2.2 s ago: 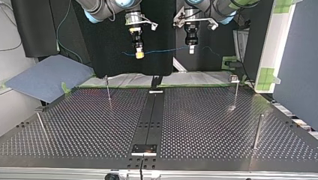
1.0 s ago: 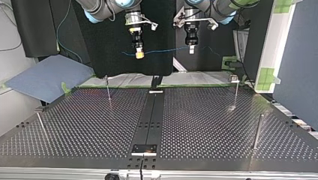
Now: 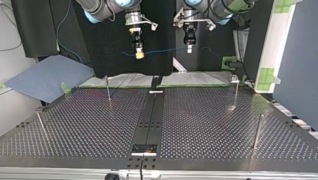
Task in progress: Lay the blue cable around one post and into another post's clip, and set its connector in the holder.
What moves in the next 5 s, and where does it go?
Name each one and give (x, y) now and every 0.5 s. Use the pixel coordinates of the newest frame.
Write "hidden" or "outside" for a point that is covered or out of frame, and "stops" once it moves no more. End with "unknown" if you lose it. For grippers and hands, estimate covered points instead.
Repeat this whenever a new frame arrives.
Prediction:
blue cable: (171, 49) (173, 47) (175, 45) (177, 47) (178, 55) (181, 61) (186, 67) (190, 72) (198, 74) (207, 78) (216, 83)
robot's left gripper: (189, 52) (190, 47) (190, 47) (191, 50) (197, 55) (205, 68) (207, 73) (215, 75) (225, 75) (234, 78) (247, 83)
robot's right gripper: (140, 55) (141, 54) (153, 51) (159, 47) (151, 58) (149, 62) (157, 68) (160, 74) (164, 81) (177, 80) (182, 86)

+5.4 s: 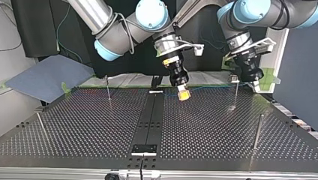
blue cable: (223, 86) (231, 96) (239, 108) (249, 112) (257, 117) (255, 125) (248, 127) (241, 124) (234, 122) (229, 123) (225, 122)
robot's left gripper: (257, 90) (269, 103) (284, 118) (303, 128) outside (305, 143) (293, 140) (287, 137) (273, 132) (269, 132) (265, 130)
robot's right gripper: (184, 93) (186, 100) (185, 109) (192, 110) (197, 116) (197, 122) (188, 126) (186, 122) (183, 121) (180, 115) (177, 110)

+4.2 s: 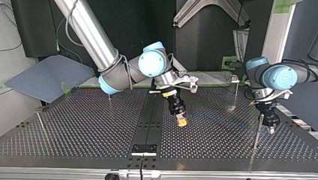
blue cable: (232, 122) (228, 123) (224, 120) (218, 116) (213, 114) (208, 111) (203, 107) (196, 102) (191, 99) (188, 93) (187, 87)
robot's left gripper: (272, 132) (268, 133) (264, 128) (256, 129) (256, 127) stops
robot's right gripper: (182, 119) (178, 113) (176, 109) (173, 103) (162, 99) (155, 91) (146, 83) (132, 73) (121, 61) (114, 52) (105, 44)

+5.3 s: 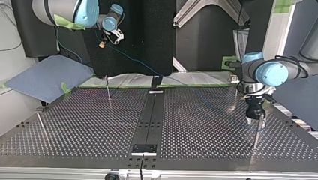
blue cable: (187, 87) (186, 87) (186, 86) (187, 85) (188, 84) (188, 85) (187, 85) (186, 84) (183, 92) (184, 94) (185, 95)
robot's right gripper: (103, 44) (102, 42) (102, 39) (101, 42) (101, 46) (100, 48) (99, 57) (89, 62) (77, 70) (78, 73) (80, 68)

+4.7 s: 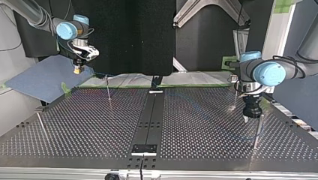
robot's left gripper: (253, 123) (252, 122) (261, 116) (255, 109) (250, 102) (244, 93) (247, 81) (259, 89) (284, 98) (309, 107) (312, 116)

